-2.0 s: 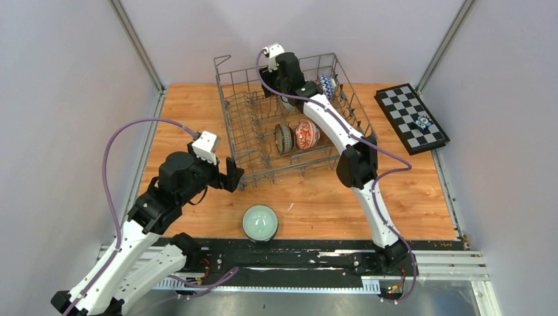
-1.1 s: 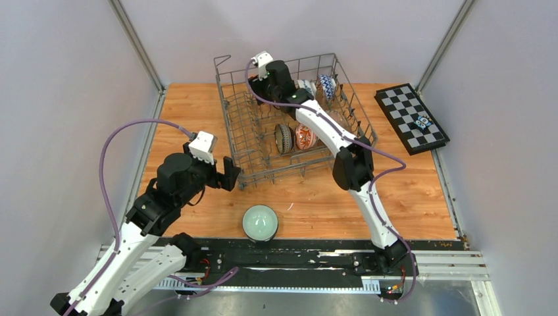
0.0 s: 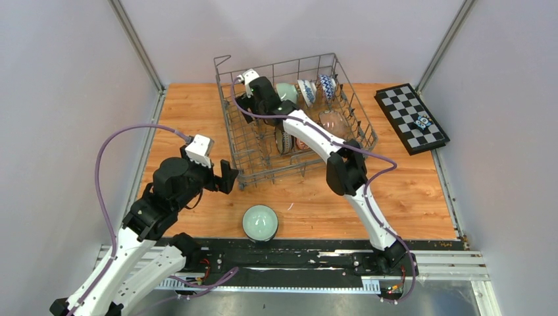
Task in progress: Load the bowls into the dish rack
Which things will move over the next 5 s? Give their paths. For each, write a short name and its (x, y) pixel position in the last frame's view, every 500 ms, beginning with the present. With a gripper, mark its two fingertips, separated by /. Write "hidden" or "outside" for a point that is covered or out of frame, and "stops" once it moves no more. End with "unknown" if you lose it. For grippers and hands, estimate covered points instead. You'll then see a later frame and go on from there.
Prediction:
pale green bowl: (260, 223) (260, 223) (260, 223) (260, 223) (266, 223) (284, 224) stops
robot's left gripper: (212, 160)/(238, 170) (212, 161)/(238, 171) (225, 186)/(247, 190) (238, 219)/(257, 222) (253, 220)/(273, 225) (270, 210)/(291, 217) (245, 182)/(269, 189) (217, 149)/(244, 150) (217, 137)/(236, 134) (229, 132)/(235, 131) (228, 130)/(231, 130)
robot's right gripper: (247, 112)/(264, 102) (262, 117)/(281, 108) (299, 157)/(318, 149) (302, 187)/(314, 178) (303, 202)/(315, 193) (313, 180)/(328, 172) (305, 156)/(326, 141) (336, 128)/(361, 122) (354, 107)/(375, 107) (356, 108)/(369, 109) (360, 115)/(361, 115)

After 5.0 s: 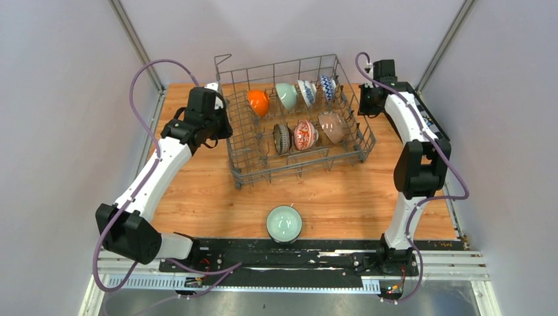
orange bowl: (258, 102) (274, 103) (279, 100) stops
mint green bowl: (287, 95) (302, 103) (308, 102) stops
white bowl with blue floral pattern: (307, 93) (324, 104) (330, 105) stops
blue lattice patterned bowl: (328, 87) (347, 104) (352, 106) stops
red and white patterned bowl: (305, 134) (309, 145) stops
pinkish brown bowl: (332, 127) (337, 145) stops
robot's left gripper: (229, 130)/(232, 130) (229, 120)/(230, 120) (231, 114)/(234, 114) (214, 109)/(236, 108) (225, 146)/(252, 153) (254, 199)/(274, 210) (265, 210)/(278, 216) (272, 214)/(275, 215) stops
robot's right gripper: (360, 114)/(361, 114) (367, 138)/(368, 138) (370, 141)/(370, 141) (370, 127)/(384, 131) (349, 138)/(371, 138) (331, 183)/(347, 178) (329, 195)/(344, 190) (329, 197)/(343, 192) (321, 206)/(333, 199) (304, 217)/(317, 208) (292, 216)/(304, 208)

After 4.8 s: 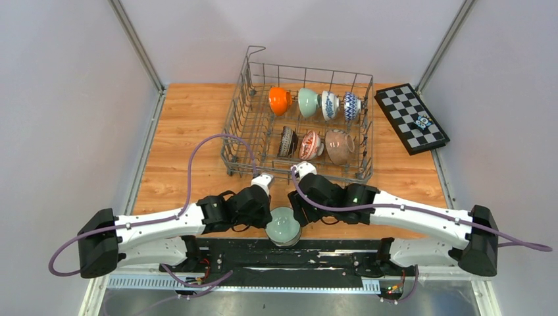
robot's right gripper: (295, 216)/(308, 207) (292, 216)/(300, 211) (297, 212)/(297, 212) (299, 208)/(299, 208) (299, 207)/(299, 207) (289, 216)/(300, 202) (289, 247)/(289, 225) (287, 256)/(282, 239) (285, 248)/(282, 238) (285, 244)/(284, 241) (284, 242)/(284, 242)

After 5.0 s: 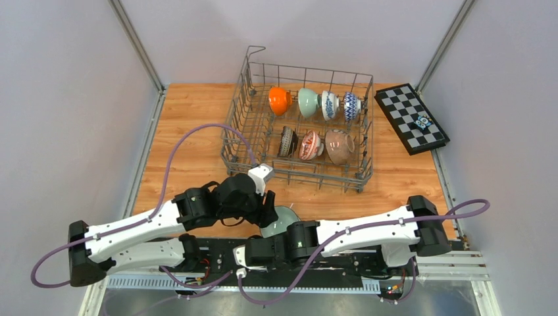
pale green bowl: (280, 224) (283, 212) (276, 152) (263, 103) (258, 96) (250, 103) (251, 106) (255, 111) (256, 112) stops
robot's left gripper: (266, 209)/(278, 217) (229, 165)/(257, 174) (196, 161)/(225, 169) (204, 170)/(233, 180) (205, 171)/(233, 182) (208, 172)/(235, 185) (211, 173)/(238, 187) (208, 171)/(235, 185) stops
robot's right gripper: (284, 242)/(284, 242) (284, 232)/(284, 232) (266, 171)/(266, 170) (256, 111)/(256, 111) (249, 96)/(249, 96) (243, 102)/(243, 102) (246, 102)/(246, 103) (251, 107)/(252, 107) (252, 109)/(252, 109) (255, 112)/(255, 112) (258, 113)/(259, 113)

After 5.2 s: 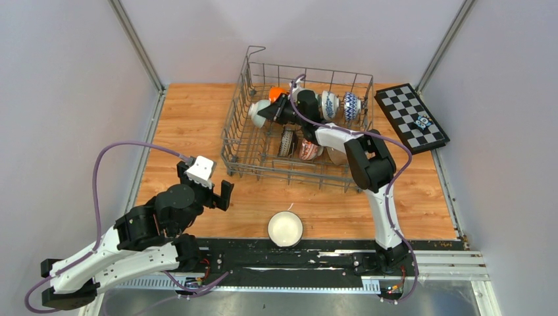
pale green bowl: (260, 113) (261, 113) (259, 114) (257, 116) (256, 117) (255, 117) (255, 116) (256, 109) (257, 102) stops
robot's right gripper: (260, 113)/(261, 114) (262, 114)/(265, 116) (271, 115)/(275, 118) (274, 113)/(279, 115) (269, 106)/(270, 106) (255, 120)/(255, 120) (252, 125)/(252, 125) (255, 120)/(255, 120) (259, 113)/(259, 113) (260, 98)/(261, 98) (264, 128)/(274, 123)

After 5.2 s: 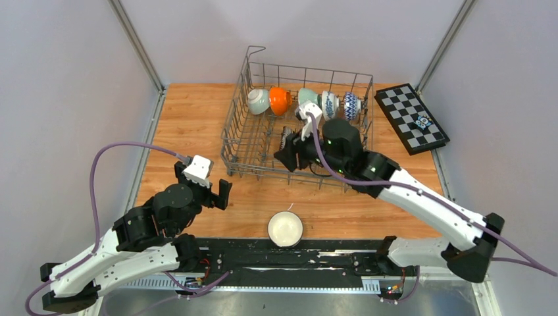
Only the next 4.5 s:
teal bowl with white interior: (285, 229) (285, 229) (285, 229) (285, 229) (285, 228) (284, 226) (285, 220) (287, 199) (284, 150) (271, 105)
robot's right gripper: (274, 154)/(285, 146) (289, 211)/(299, 197) (285, 240)/(292, 222) (275, 255)/(280, 235) (278, 255)/(282, 241) (280, 248)/(281, 244) (280, 243)/(280, 242) (281, 221)/(281, 221) (278, 163)/(278, 163) (257, 115)/(258, 114)

